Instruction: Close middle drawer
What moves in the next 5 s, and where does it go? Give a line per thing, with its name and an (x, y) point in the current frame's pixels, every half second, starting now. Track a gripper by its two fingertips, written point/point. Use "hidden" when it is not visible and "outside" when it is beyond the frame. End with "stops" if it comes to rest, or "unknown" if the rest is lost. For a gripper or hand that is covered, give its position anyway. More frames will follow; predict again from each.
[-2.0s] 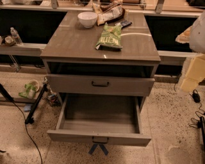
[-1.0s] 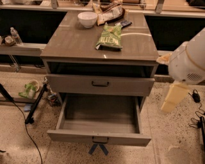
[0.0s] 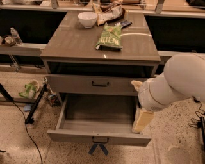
grey drawer with black handle: (100, 119) (100, 119) (100, 119) (100, 119) (100, 119) (100, 119) (100, 119) (100, 119) (100, 119) (100, 116) (100, 113)
robot gripper: (132, 82)/(135, 131) (128, 90)/(131, 136) (123, 99)/(127, 141) (120, 105)/(124, 145) (120, 106)/(124, 147) (121, 108)/(123, 145) (121, 109)/(122, 144) (119, 110)/(120, 142) (117, 113)/(118, 139) (117, 116)/(117, 133) (117, 119)/(117, 126)

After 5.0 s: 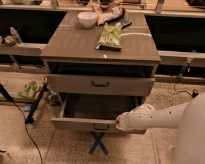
robot gripper: (117, 119)/(117, 126) (118, 120)/(118, 126) (120, 118)/(119, 122) (119, 116)/(119, 125) (119, 115)/(119, 127) (119, 121)/(118, 125) stops

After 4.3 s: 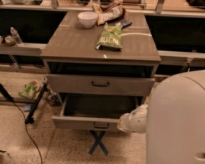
grey drawer with black handle: (101, 112) (101, 112) (101, 111) (101, 110) (101, 109) (101, 108) (101, 105) (101, 104) stops
robot gripper: (119, 122)/(118, 126) (119, 121)/(118, 125) (119, 120)/(118, 125) (119, 119)/(119, 123) (119, 118)/(119, 122) (119, 116)/(119, 120) (120, 111)/(119, 115) (120, 108)/(120, 112) (120, 107)/(120, 111) (122, 113)/(121, 117) (123, 119)/(123, 122)

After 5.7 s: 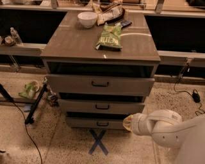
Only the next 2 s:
robot gripper: (124, 120)/(123, 124) (129, 113)/(128, 116) (136, 96)/(136, 100) (149, 81)/(148, 84) (171, 71)/(170, 75)

